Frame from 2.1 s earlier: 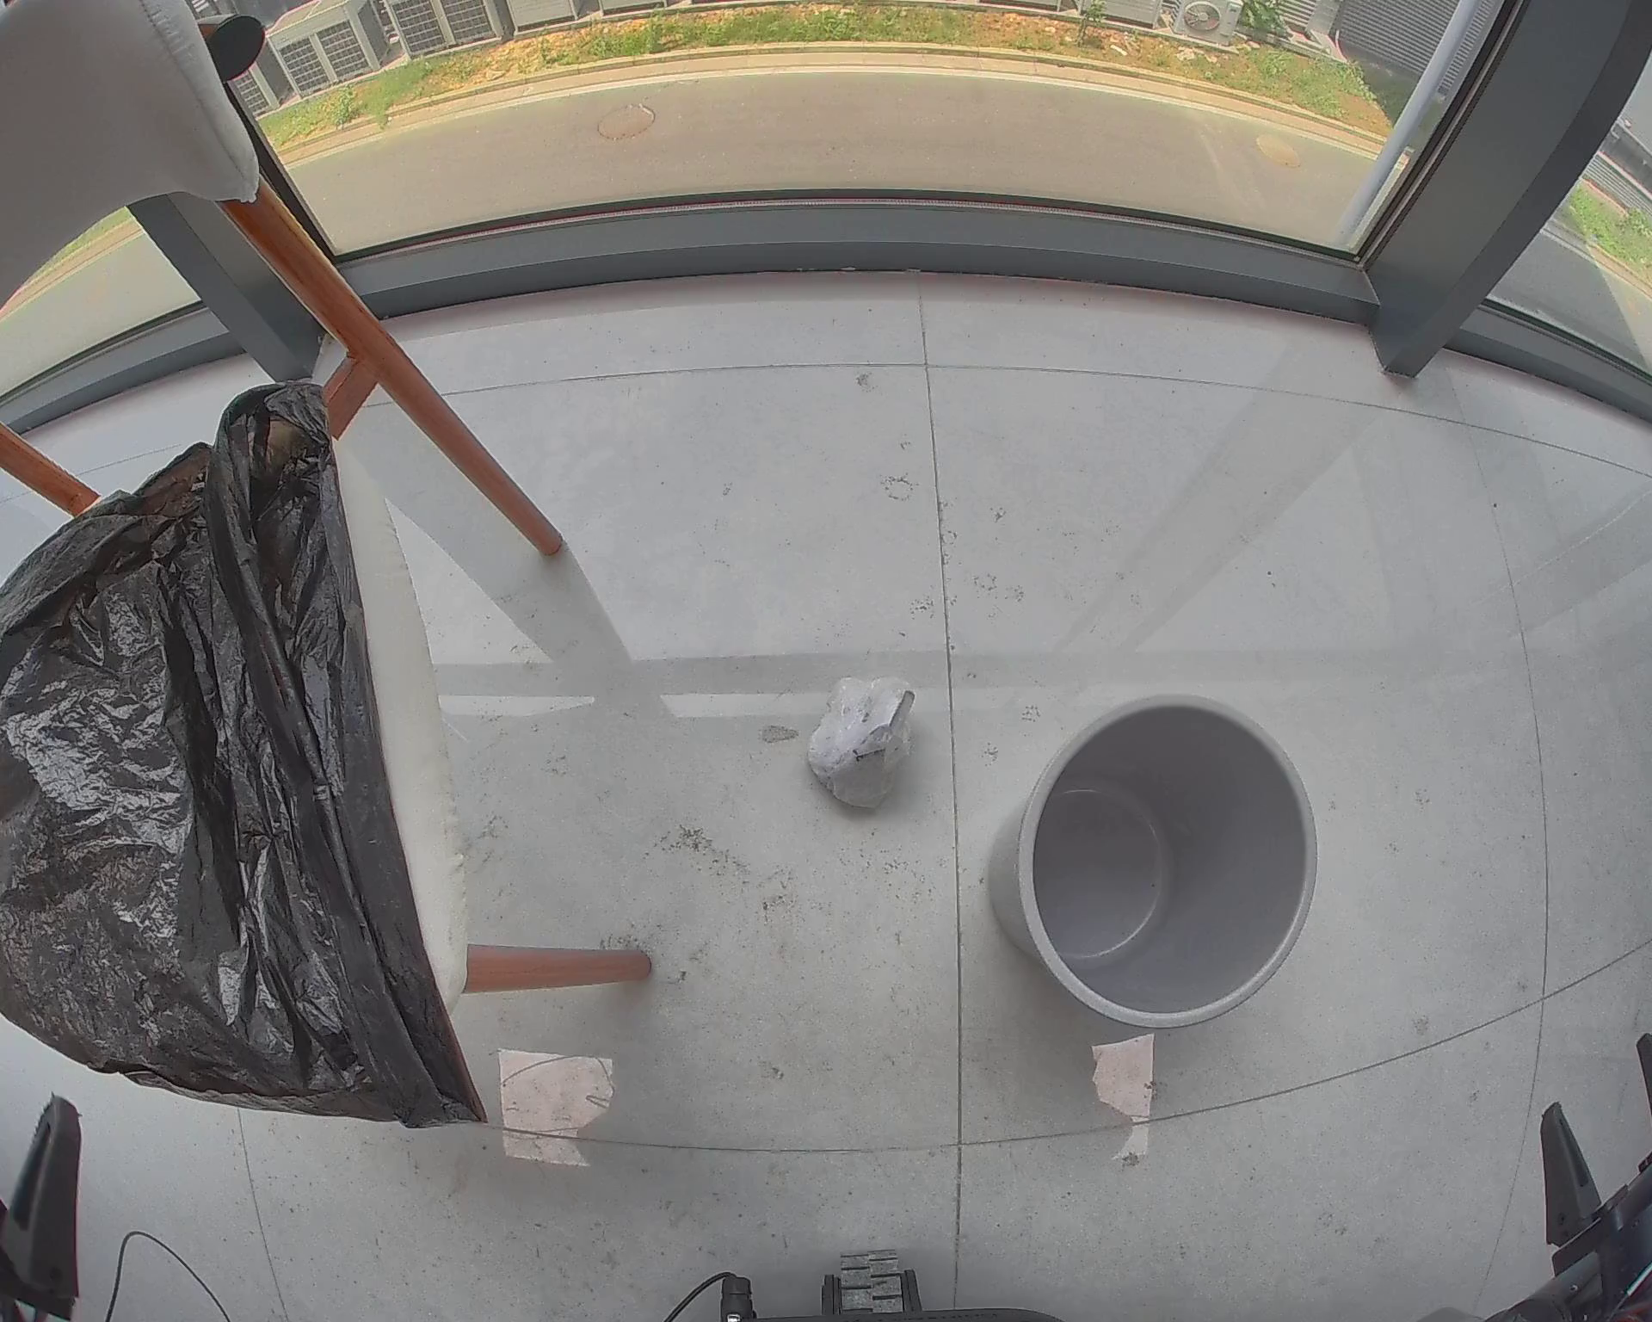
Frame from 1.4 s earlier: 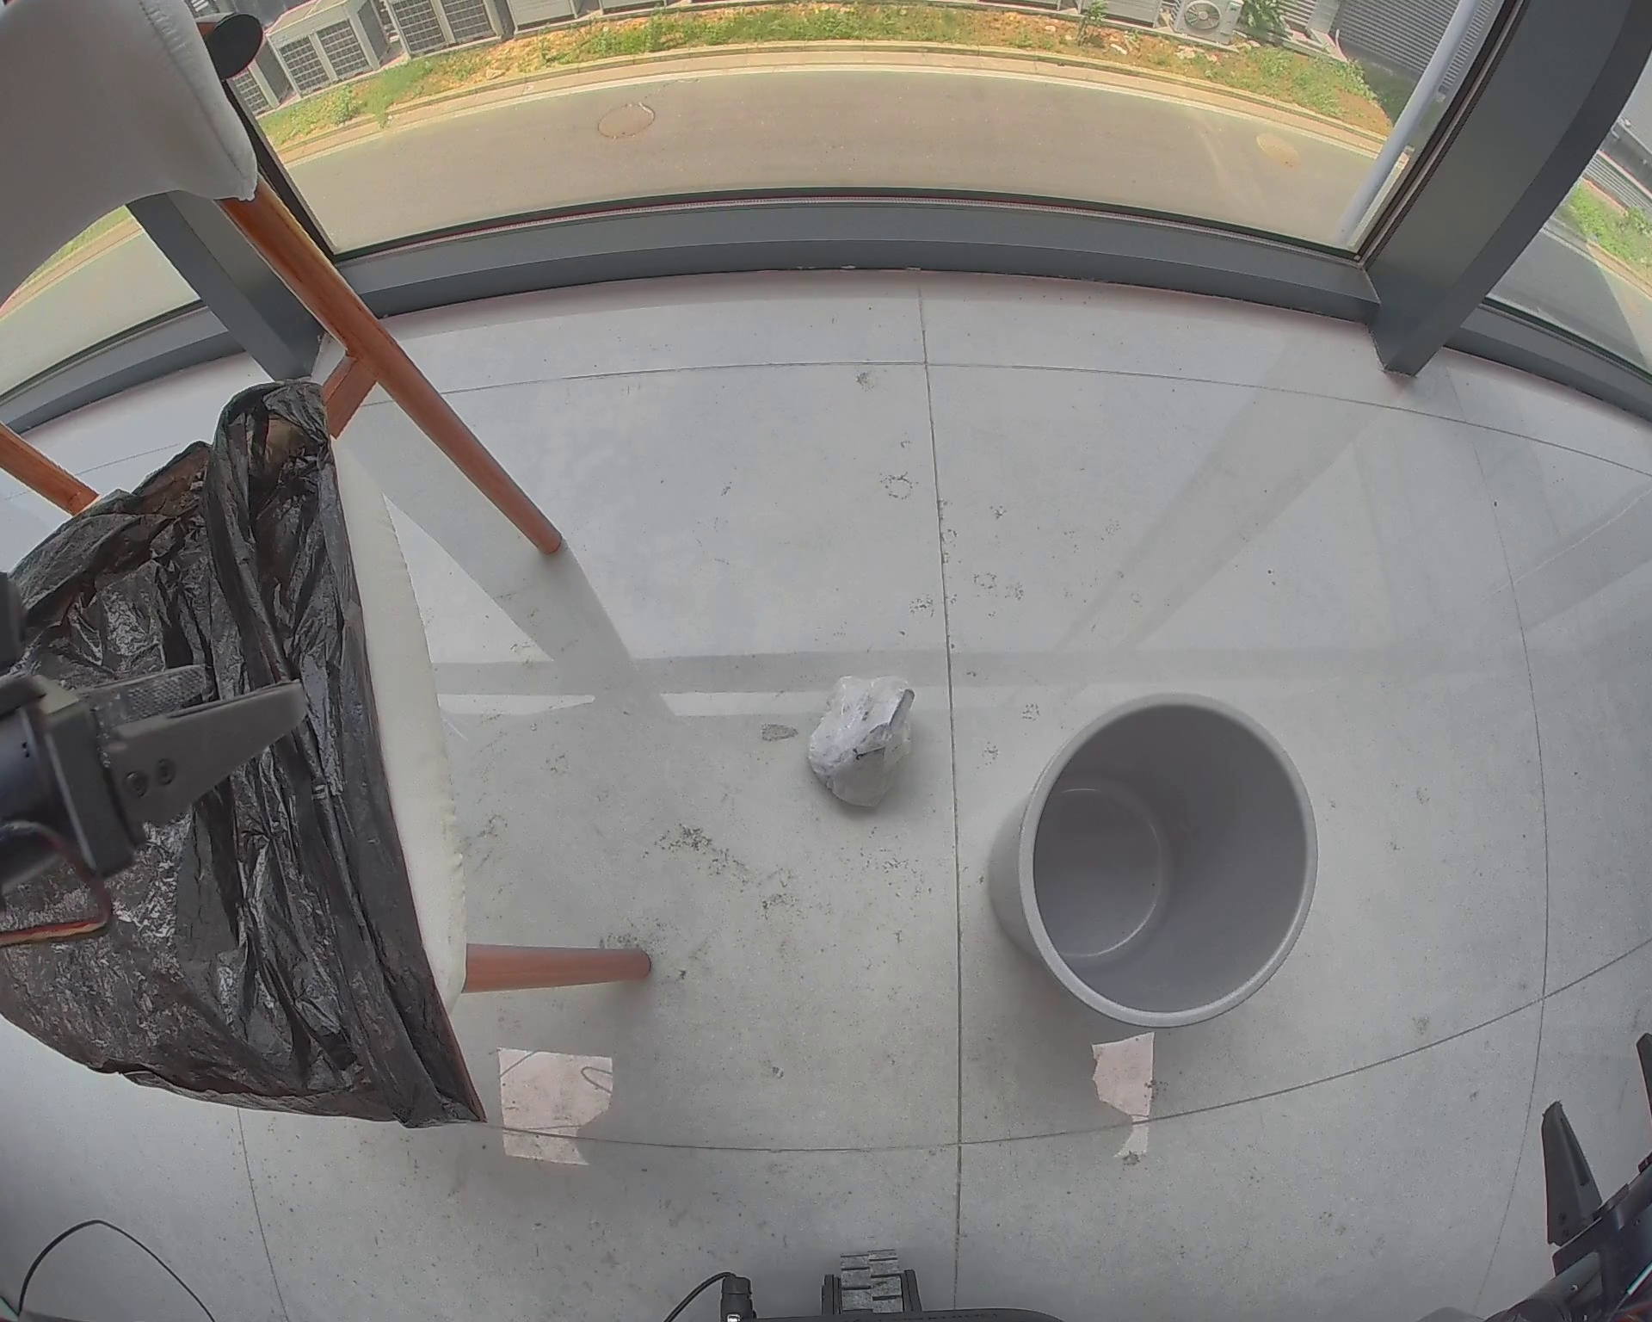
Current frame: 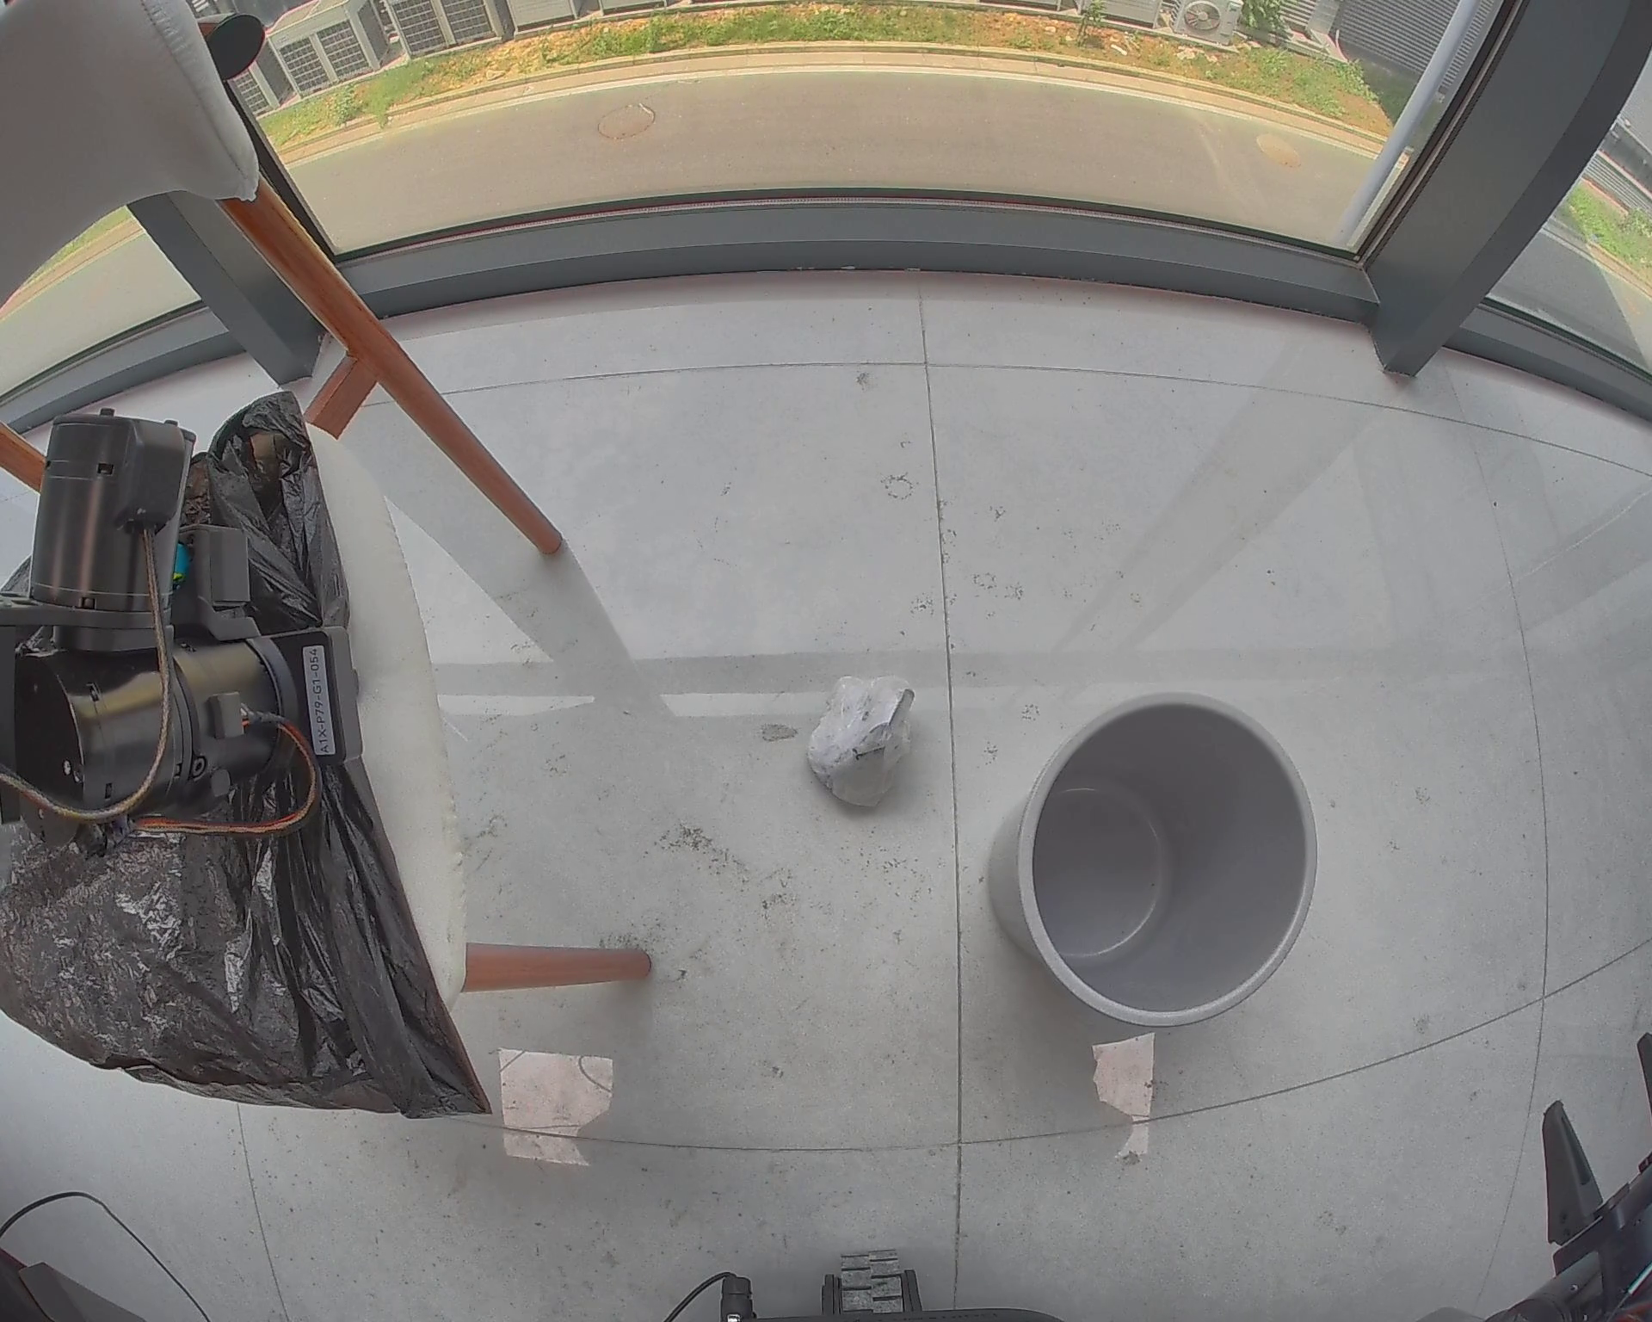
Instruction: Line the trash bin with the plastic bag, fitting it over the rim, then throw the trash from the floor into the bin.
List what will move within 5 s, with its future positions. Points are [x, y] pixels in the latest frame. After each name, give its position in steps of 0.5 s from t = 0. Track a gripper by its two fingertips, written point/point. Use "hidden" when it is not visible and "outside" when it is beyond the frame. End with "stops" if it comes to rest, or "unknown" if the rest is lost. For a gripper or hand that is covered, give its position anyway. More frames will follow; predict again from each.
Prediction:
black plastic bag: [201, 788] [219, 826] [206, 891] [236, 842] [271, 757] [264, 700] [243, 684] [340, 695] [483, 715] [640, 759] [726, 818]
crumpled white paper ball: [860, 741] [860, 741] [860, 741] [860, 741] [860, 741] [857, 742] [819, 746] [767, 749] hidden hidden hidden
robot's left gripper: [332, 703]/[348, 702] [364, 723]/[378, 718] [278, 787]/[287, 783] [300, 653]/[305, 645] [230, 448]/[229, 438] [167, 237]/[152, 220] [277, 204]/[255, 181] [388, 208]/[366, 183] [400, 208]/[378, 184] [514, 425]/[498, 406] [632, 531]/[622, 514]

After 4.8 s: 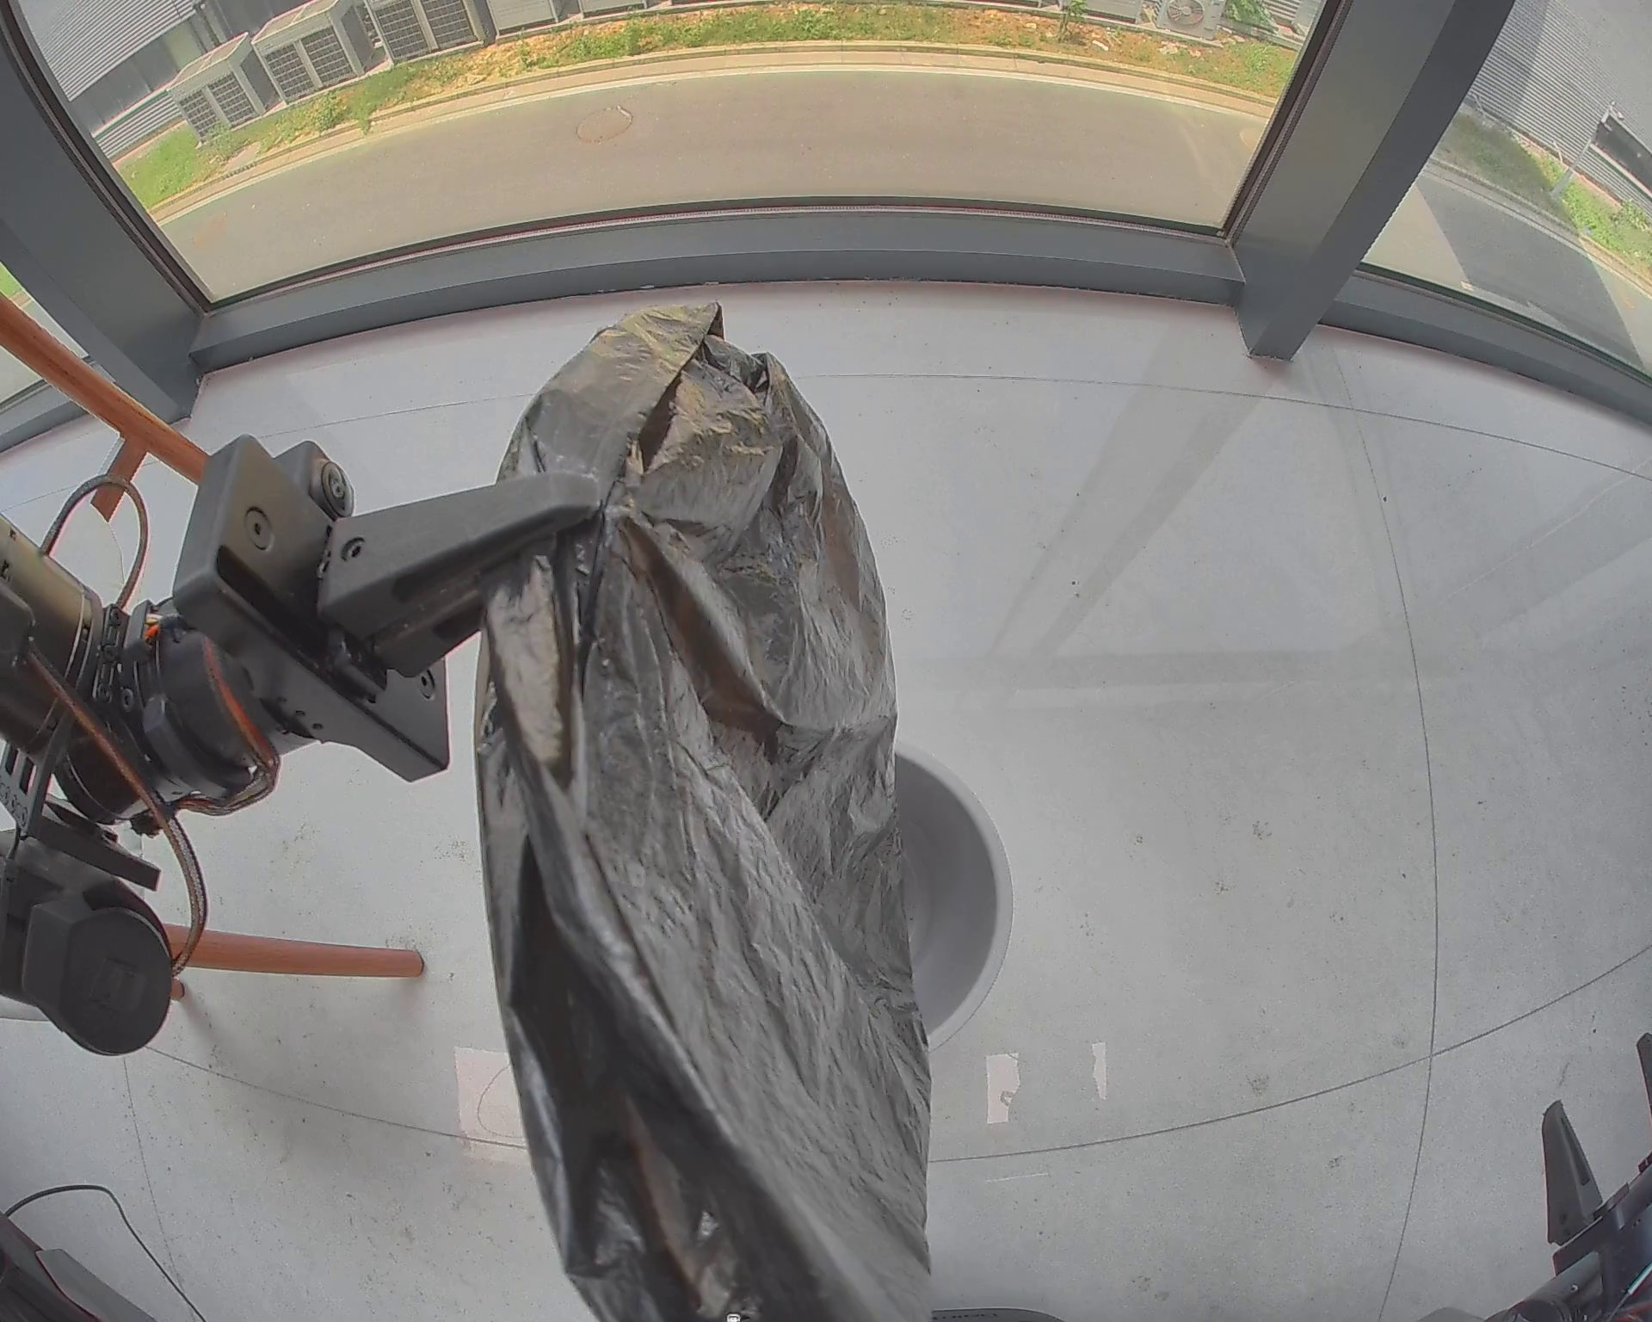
black plastic bag: [702, 813] [761, 826] [813, 831] [855, 813] [899, 803] [875, 813] [850, 852] [833, 915] [808, 931] [787, 919] [787, 925]
robot's left gripper: [596, 508]/[584, 490] [679, 515]/[671, 499] [759, 516]/[753, 502] [809, 494]/[804, 481] [882, 494]/[878, 481] [855, 631]/[854, 626] [837, 779]/[841, 778] [853, 951]/[861, 950] [796, 941]/[806, 947] [771, 954]/[780, 966] [753, 994]/[759, 1007]
robot's right gripper: [1554, 1106]/[1640, 1045] [1554, 1106]/[1640, 1045] [1554, 1106]/[1640, 1045] [1554, 1106]/[1640, 1045] [1554, 1106]/[1640, 1045] [1554, 1106]/[1640, 1045] [1554, 1106]/[1640, 1045] [1553, 1106]/[1640, 1045] [1553, 1106]/[1640, 1045] [1584, 1080]/outside [1596, 919]/[1626, 912]

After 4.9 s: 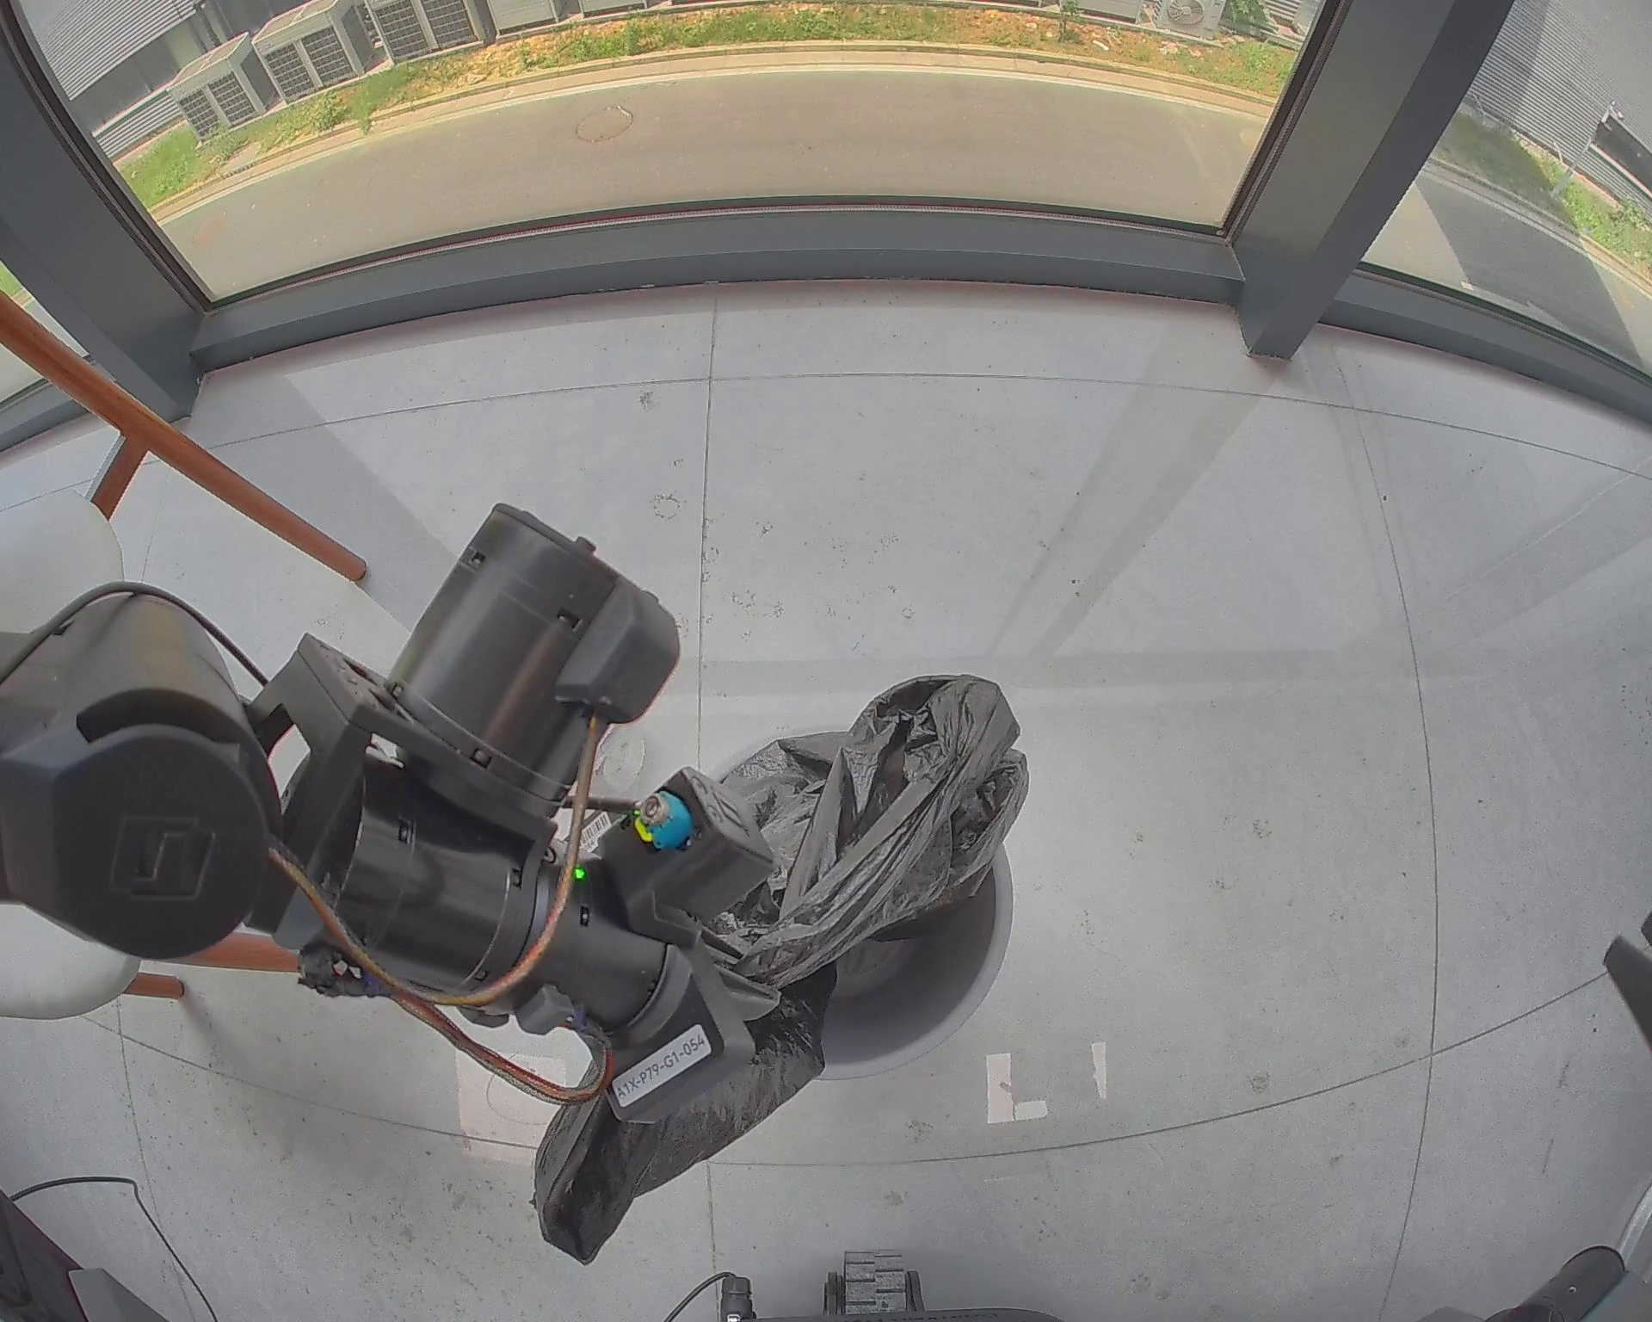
black plastic bag: [787, 929] [787, 908] [788, 892] [794, 897] [799, 903] [809, 907] [829, 893] [859, 883] [875, 889] stops
robot's left gripper: [761, 989]/[768, 1002] [735, 967]/[742, 980] [755, 918]/[762, 932] [777, 959]/[783, 973] [786, 937]/[793, 951] [789, 937]/[796, 951] [819, 899]/[826, 911] [865, 852]/[888, 884] [812, 816]/[923, 952] [772, 781]/[915, 908] [718, 765]/[852, 869]
robot's right gripper: [1610, 952]/[1648, 928] [1386, 867]/[1437, 925] [1049, 822]/[1198, 880] [941, 787]/[1103, 831] [947, 797]/[1100, 832] [1011, 825]/[1034, 830] [1022, 781]/[1029, 782] [1078, 771]/[1085, 771] [1099, 817]/[1106, 817] [1103, 840]/[1109, 840] [1095, 841]/[1102, 841]

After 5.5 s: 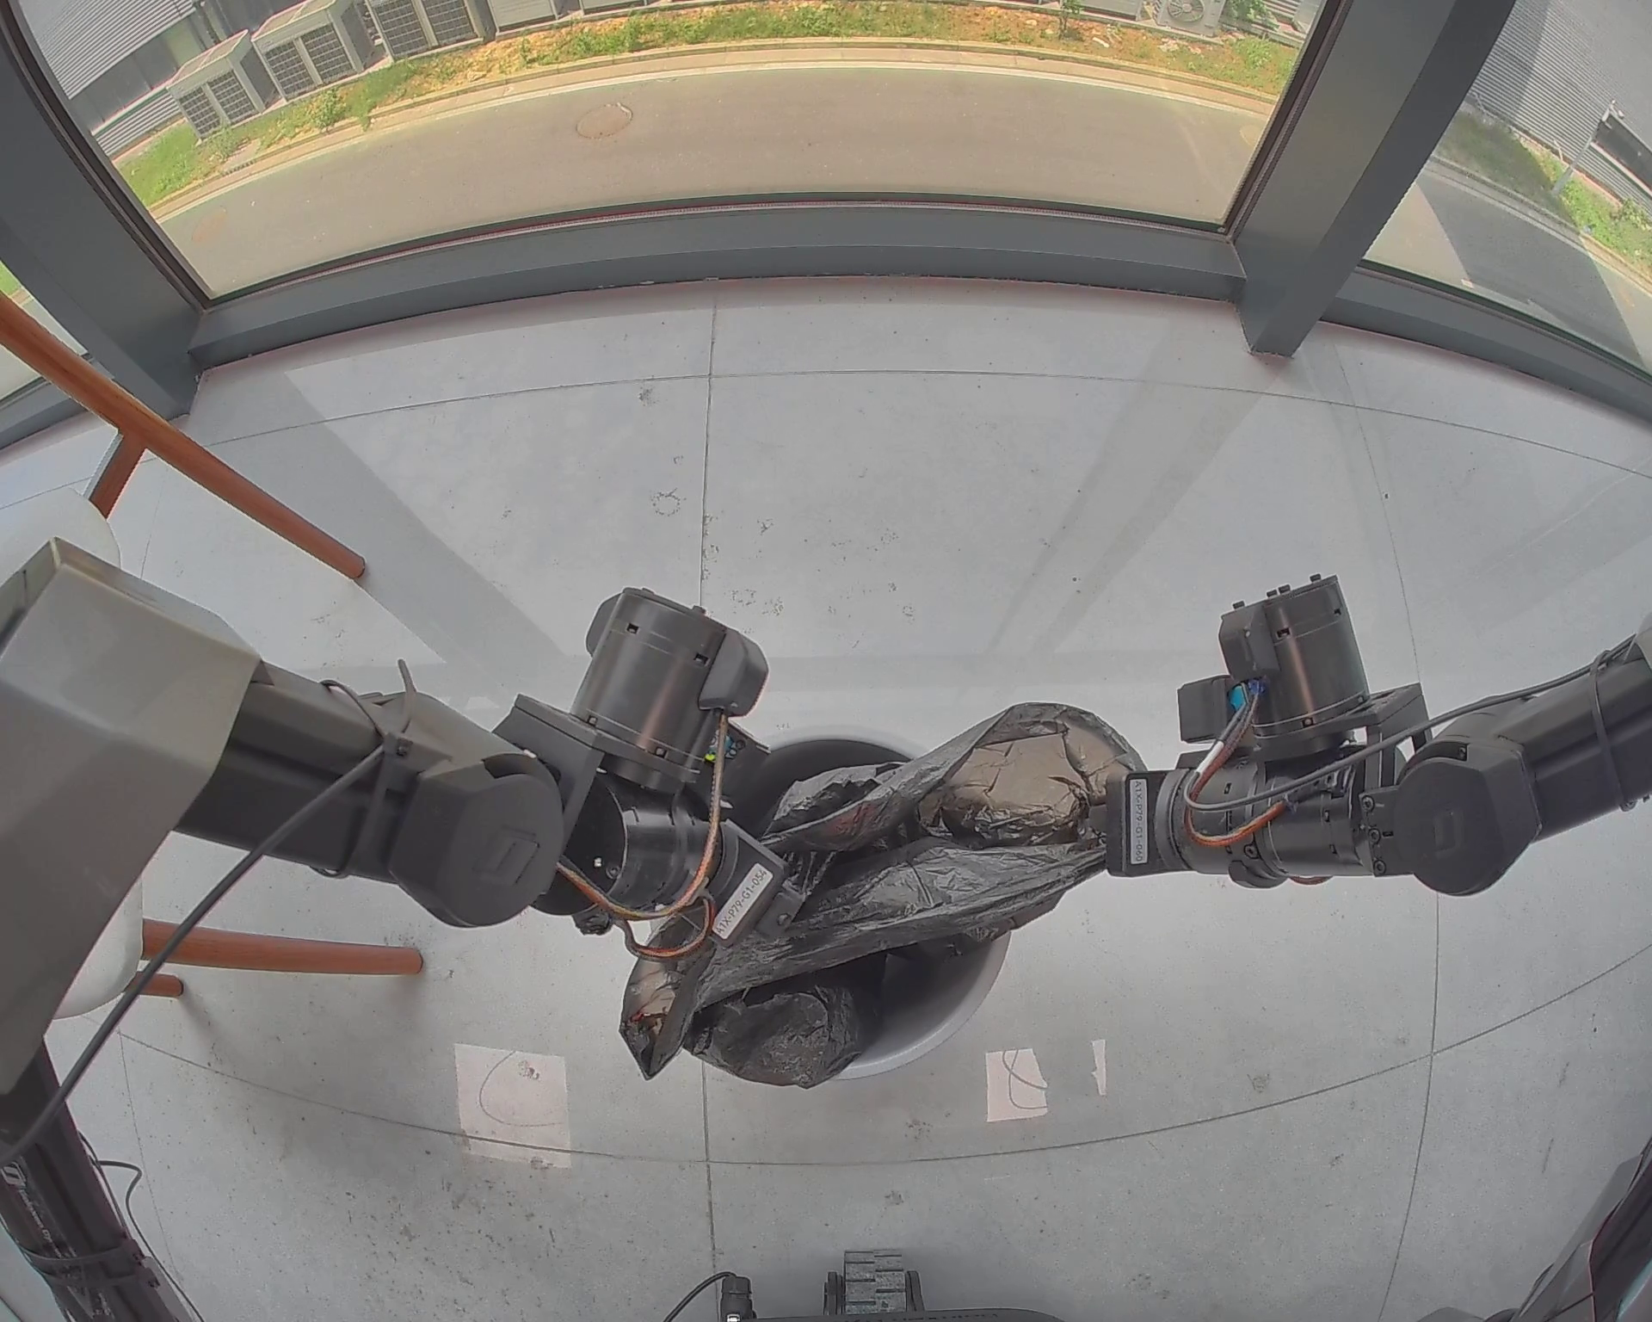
black plastic bag: [865, 893] [865, 893] [865, 908] [860, 915] [847, 878] [852, 860] [852, 852] [849, 850] [854, 862] [854, 875] [838, 883]
robot's left gripper: [669, 805]/[792, 898] [719, 849]/[772, 890] [739, 836]/[745, 840] [745, 861]/[751, 865] [729, 816]/[736, 820] [729, 800]/[736, 803] [729, 777]/[736, 780] [731, 763]/[738, 766] [733, 765]/[739, 768] [712, 760]/[719, 763] [702, 760]/[709, 763]
robot's right gripper: [1095, 824]/[1102, 824] [1093, 816]/[1099, 815] [1126, 835]/[1132, 834] [1160, 943]/[1166, 941] [1089, 822]/[1095, 820] [1049, 827]/[1148, 813] [963, 887]/[1079, 951] [854, 829]/[968, 910] [931, 919]/[936, 922] [1014, 1041]/[1019, 1043] [1036, 1163]/[1073, 1167]

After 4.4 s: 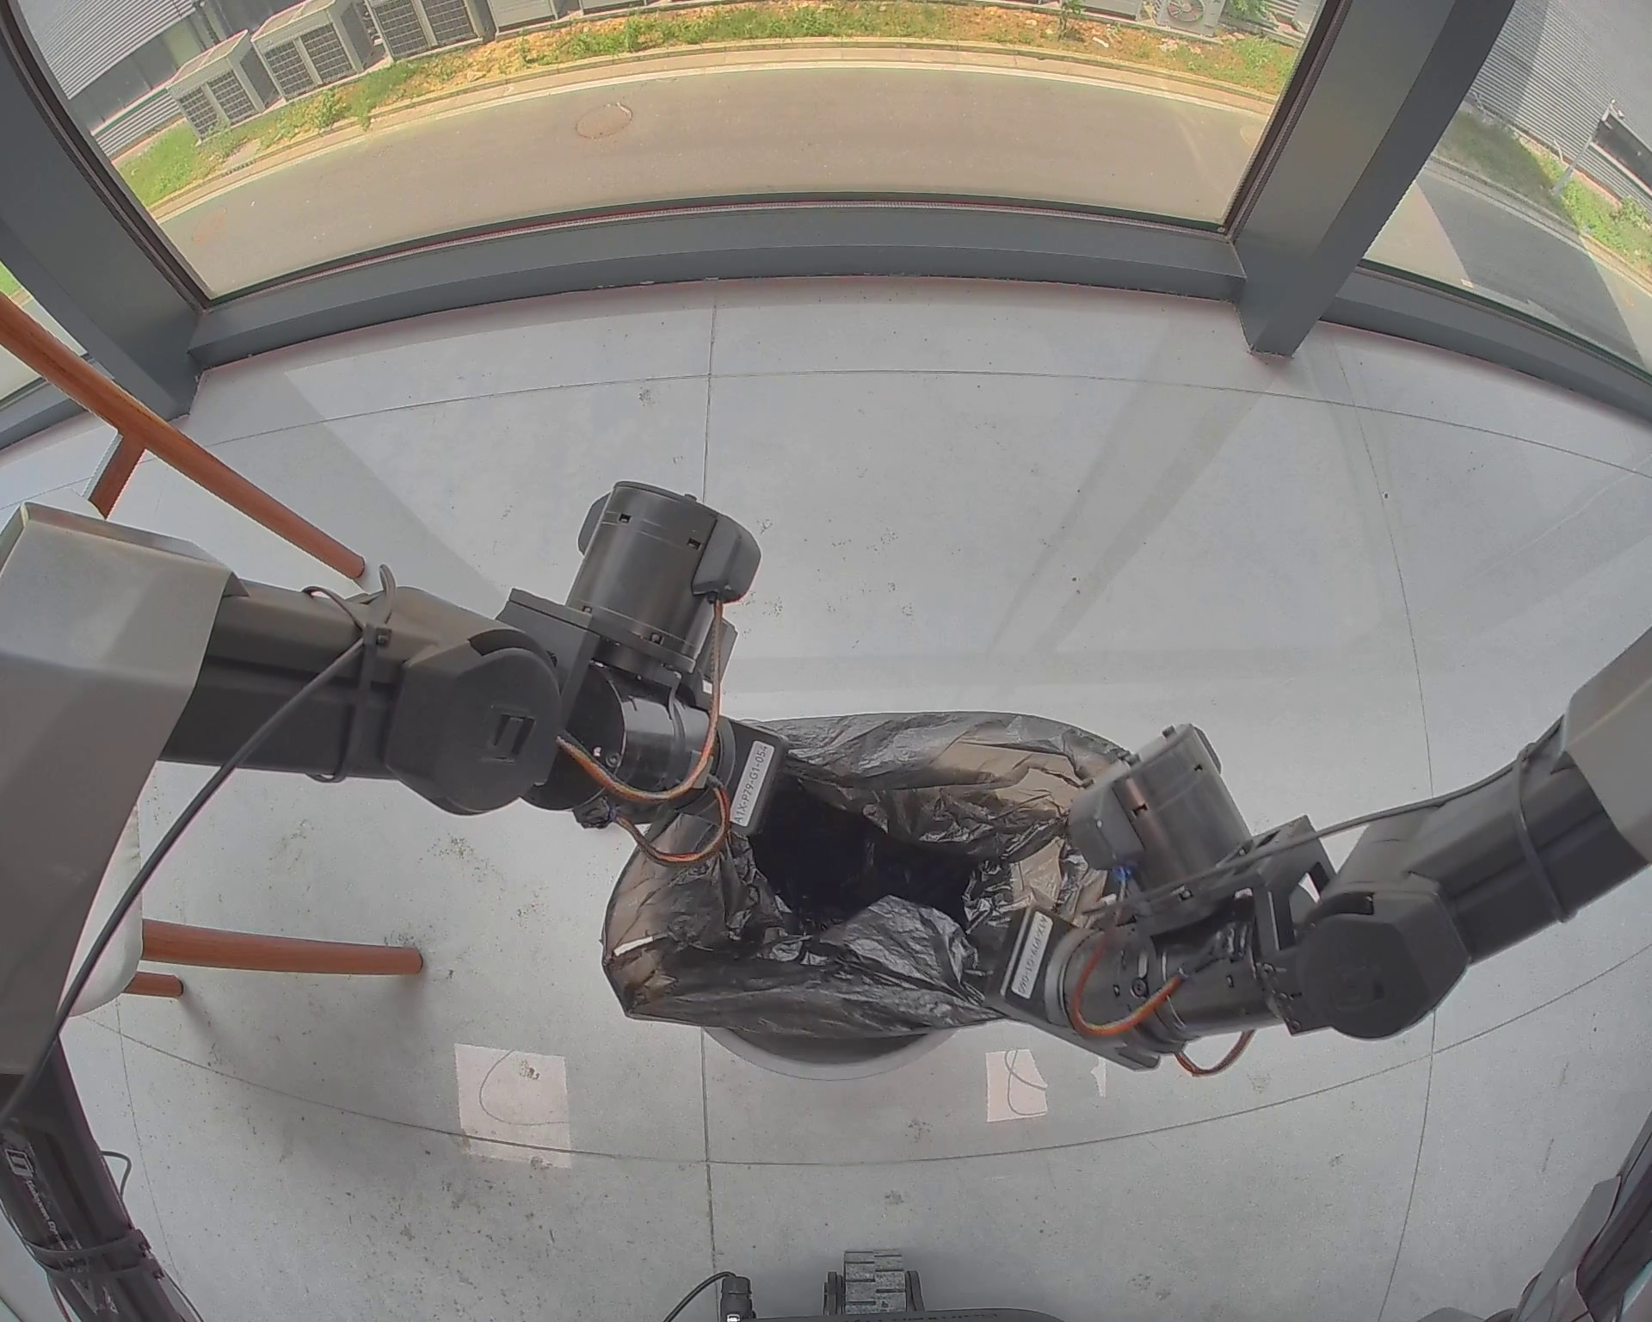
black plastic bag: [857, 873] [841, 881] [825, 890] stops
crumpled white paper ball: hidden hidden hidden hidden hidden [604, 764] [604, 764] [604, 764] [601, 761] [585, 742] [564, 682]
robot's left gripper: [719, 762]/[726, 764] [703, 760]/[710, 763] [673, 765]/[679, 768] [666, 676]/[673, 678] [625, 657]/[750, 687] [538, 732]/[672, 767] [461, 732]/[586, 751] [529, 757]/[640, 782] [549, 712]/[644, 742] [593, 776]/[600, 778] [548, 629]/[556, 632]
robot's right gripper: [990, 1008]/[995, 1010] [1057, 1165]/[1067, 1166] [1015, 1020]/[1143, 1060] [1105, 890]/[1215, 957] [1146, 866]/[1248, 939] [1226, 827]/[1314, 912] [1292, 783]/[1367, 880] [1318, 761]/[1387, 864] [1339, 744]/[1402, 851] [1356, 755]/[1415, 861] [1362, 800]/[1422, 897]

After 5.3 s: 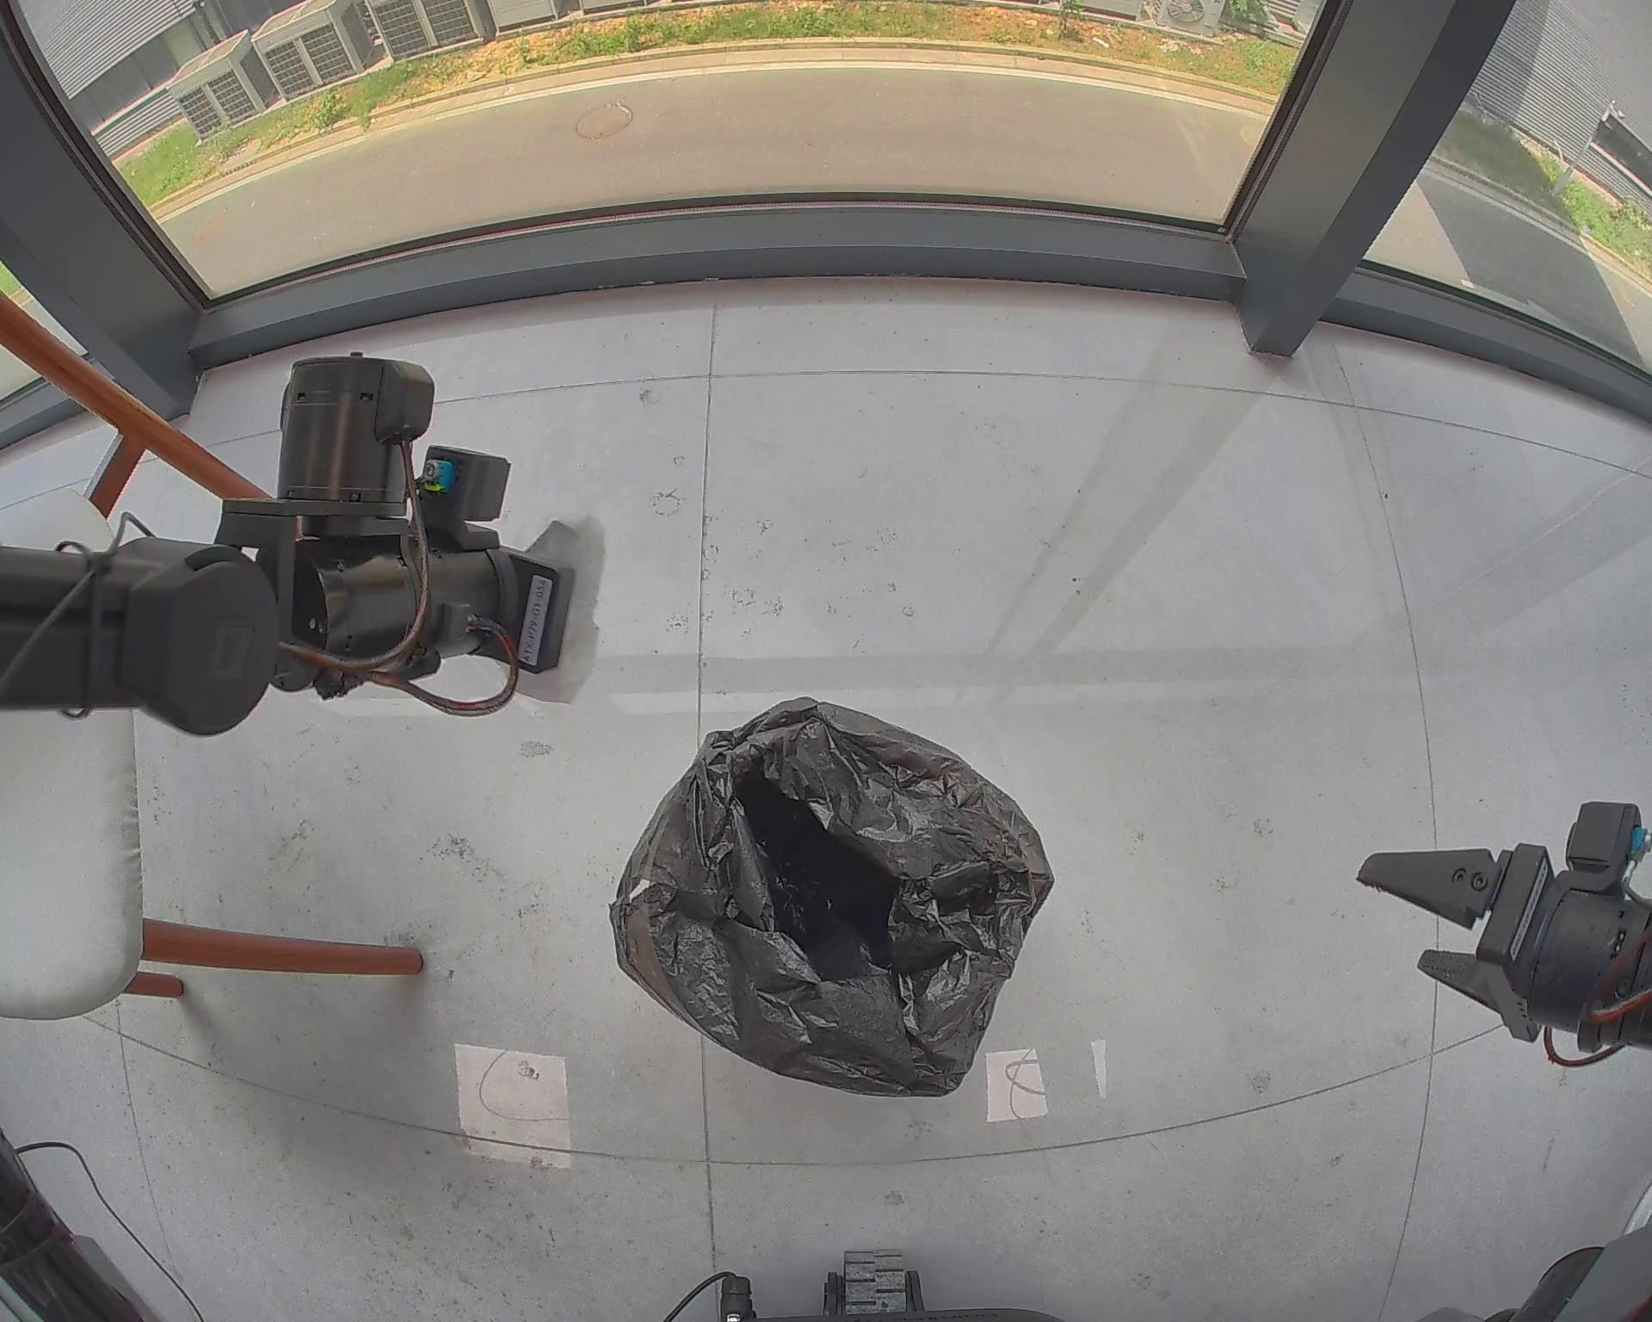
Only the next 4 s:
crumpled white paper ball: [547, 609] [754, 782] [798, 837] [842, 891] [840, 900] stops
robot's left gripper: [555, 586]/[565, 590] [754, 757]/[765, 763] [847, 863]/[857, 869] [846, 893]/[856, 898] [760, 813]/[901, 896] [449, 667]/[609, 707] [63, 864]/[174, 875] [95, 1107]/[214, 1171] [84, 1113]/[202, 1174]
robot's right gripper: [1365, 877]/[1425, 960] [1376, 881]/[1430, 962] [1386, 843]/[1436, 931] [1392, 841]/[1442, 930] [1412, 855]/[1459, 943] [1486, 863]/[1526, 930] [1545, 985]/[1602, 987] [1543, 1107]/[1629, 1049] [1550, 1109]/[1637, 1050]

